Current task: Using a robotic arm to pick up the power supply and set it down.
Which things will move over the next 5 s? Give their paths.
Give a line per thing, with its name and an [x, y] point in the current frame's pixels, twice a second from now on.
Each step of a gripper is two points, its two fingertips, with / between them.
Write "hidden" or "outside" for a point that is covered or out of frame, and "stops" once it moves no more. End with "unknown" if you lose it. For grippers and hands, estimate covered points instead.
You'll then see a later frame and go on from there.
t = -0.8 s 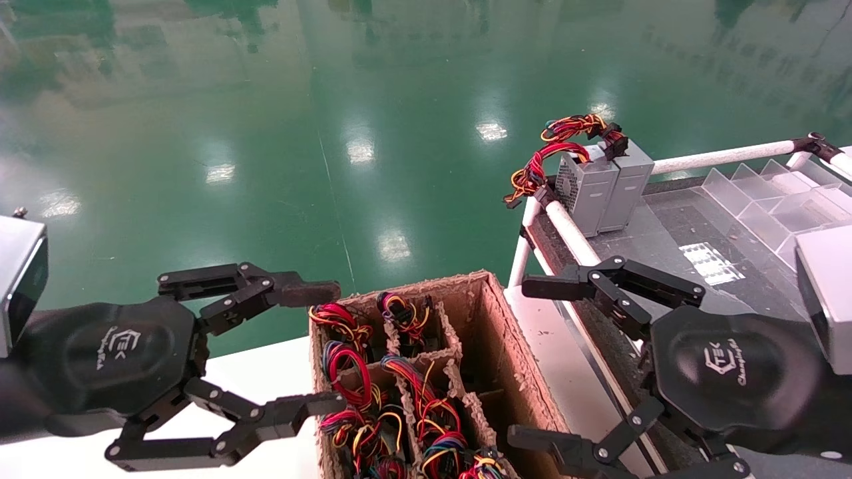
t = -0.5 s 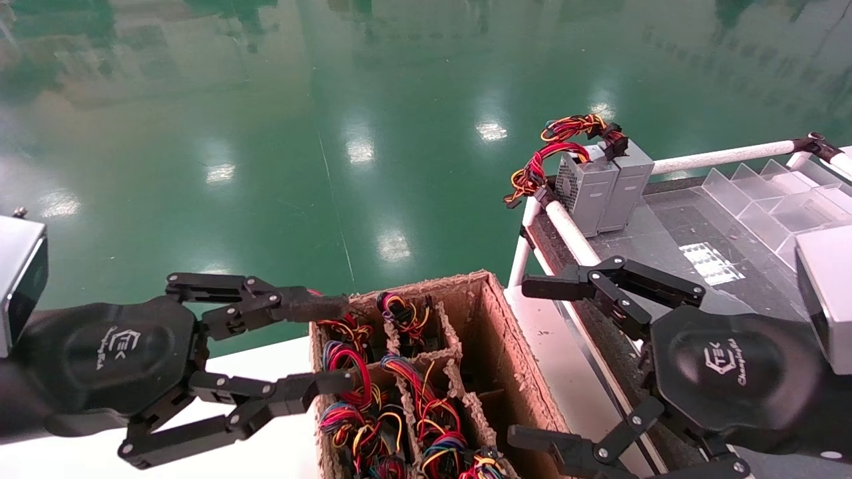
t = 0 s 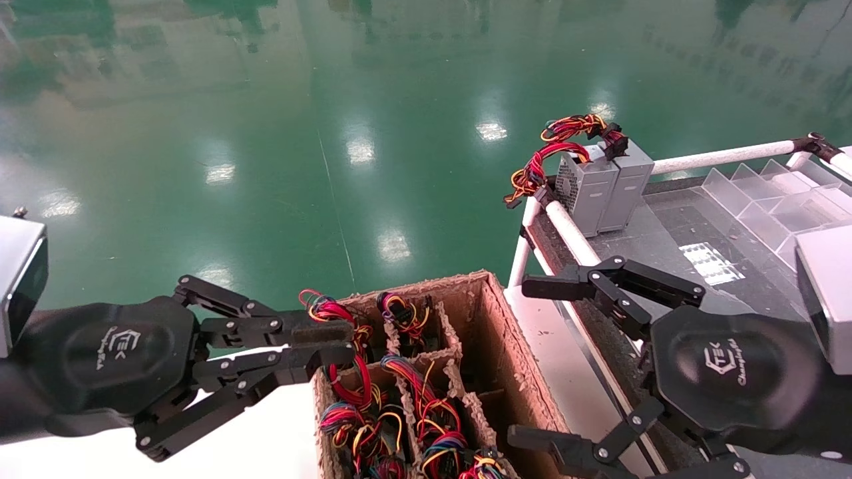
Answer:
gray power supply with cables: [487, 476] [487, 476] [487, 476] [487, 476] [487, 476] [487, 476] [481, 476] [474, 472] [473, 446] [528, 302] [662, 241]
robot's left gripper: [353, 357]/[353, 330] [354, 347]/[353, 339] [353, 358]/[352, 329] [345, 388]/[345, 305] [328, 419]/[331, 284] [323, 427]/[327, 280] stops
robot's right gripper: [514, 433]/[521, 314] [514, 432]/[522, 313] [522, 420]/[532, 321] outside/[524, 439] outside outside outside outside [495, 398]/[496, 389] [581, 208]/[583, 202] [716, 141]/[719, 137]

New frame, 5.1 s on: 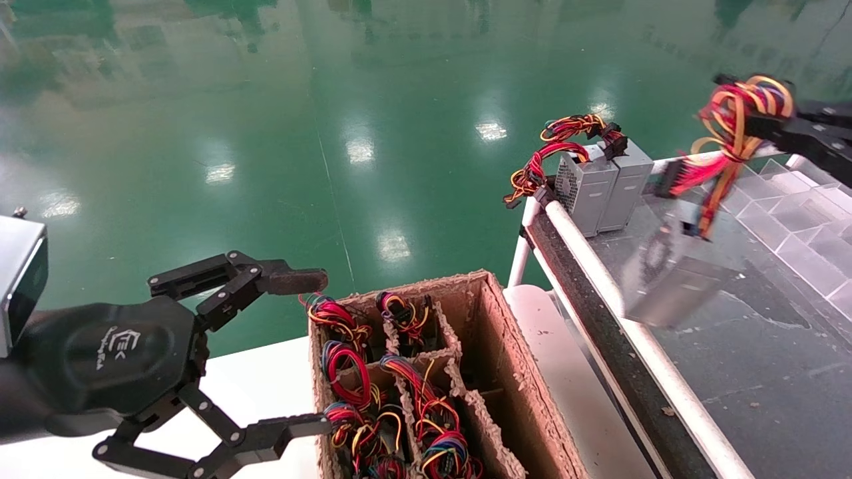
gray power supply with cables: [692, 233] [720, 261] [728, 268] [730, 271] [686, 251] [642, 223] [622, 201] [613, 192] [604, 192] [602, 195] [594, 198]
robot's right gripper: [738, 148]/[740, 144] [778, 177]/[781, 173] [802, 163]/[806, 159] [792, 176]/[795, 172] [712, 172]/[715, 169] [651, 131]/[653, 128] [639, 111]/[642, 108] [622, 100]/[625, 97] [601, 112]/[604, 109] [599, 120]/[605, 113] [604, 110]/[625, 91]

